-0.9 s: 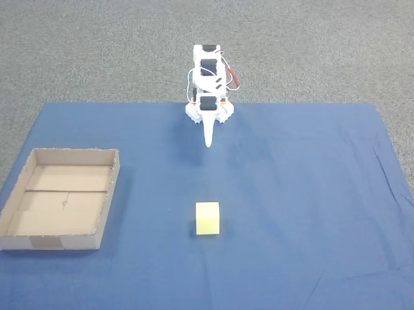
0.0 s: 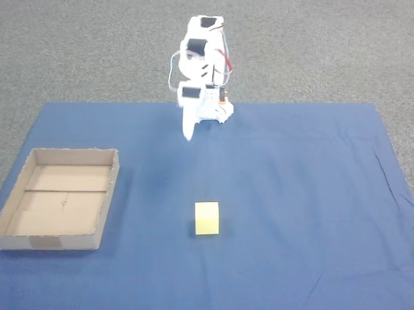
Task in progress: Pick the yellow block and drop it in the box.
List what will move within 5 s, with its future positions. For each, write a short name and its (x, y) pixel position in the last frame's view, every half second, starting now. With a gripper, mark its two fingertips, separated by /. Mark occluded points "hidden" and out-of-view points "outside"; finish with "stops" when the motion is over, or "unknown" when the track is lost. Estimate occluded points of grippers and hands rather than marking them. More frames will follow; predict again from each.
yellow block: (208, 218) (208, 218) (208, 218) (208, 217) (145, 114) (66, 161) (65, 190) (69, 195) stops
white robot gripper: (188, 140)/(190, 136) (198, 180)/(198, 173) (208, 220)/(207, 209) (210, 219)/(210, 211) (145, 110)/(150, 111) (63, 158)/(74, 158) (69, 166)/(84, 167) (184, 148)/(187, 146) (209, 145)/(209, 142) stops

